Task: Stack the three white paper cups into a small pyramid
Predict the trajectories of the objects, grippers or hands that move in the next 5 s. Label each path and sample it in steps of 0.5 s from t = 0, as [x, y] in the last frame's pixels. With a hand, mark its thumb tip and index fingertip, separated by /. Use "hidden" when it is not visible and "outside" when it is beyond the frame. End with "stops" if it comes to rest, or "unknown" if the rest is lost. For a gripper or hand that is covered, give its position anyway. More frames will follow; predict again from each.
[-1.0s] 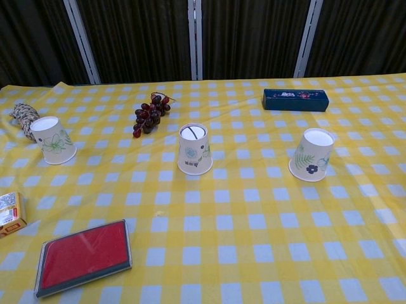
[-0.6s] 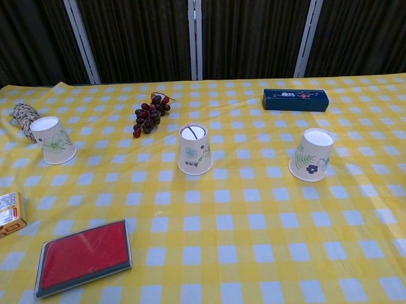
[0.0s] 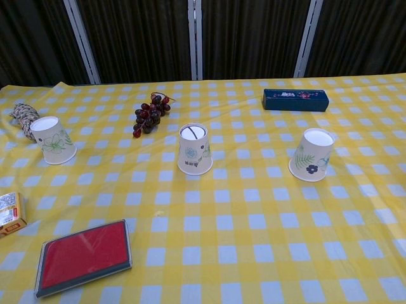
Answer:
white paper cup with green flower: [53, 141] [53, 141] [53, 141] [53, 141] [62, 133] [107, 128] [150, 139] [163, 146] stops
left robot hand: outside outside [16, 128]/[36, 100] [31, 137]/[47, 112] [48, 132]/[61, 109] [94, 126]/[107, 102] [138, 136]/[152, 112] [149, 146]/[173, 103] [77, 123]/[97, 58] outside outside

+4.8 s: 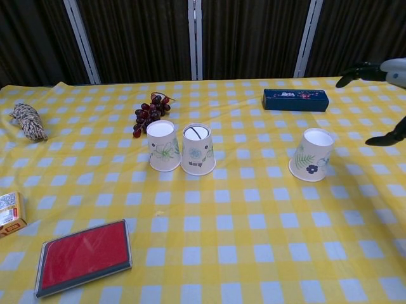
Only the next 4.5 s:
white paper cup with fern and dark flower: [311, 155] [311, 155] [310, 153] [289, 133] [232, 100] [190, 99] [179, 109] [178, 113] stops
right robot hand: [367, 142]/[338, 85] [343, 151]/[319, 111] [325, 151]/[308, 124] [300, 128]/[285, 105] [244, 94]/[228, 69] [198, 93]/[183, 68] [185, 103]/[172, 80] [182, 109]/[169, 84] [194, 105]/[172, 64] [302, 96]/[280, 34]

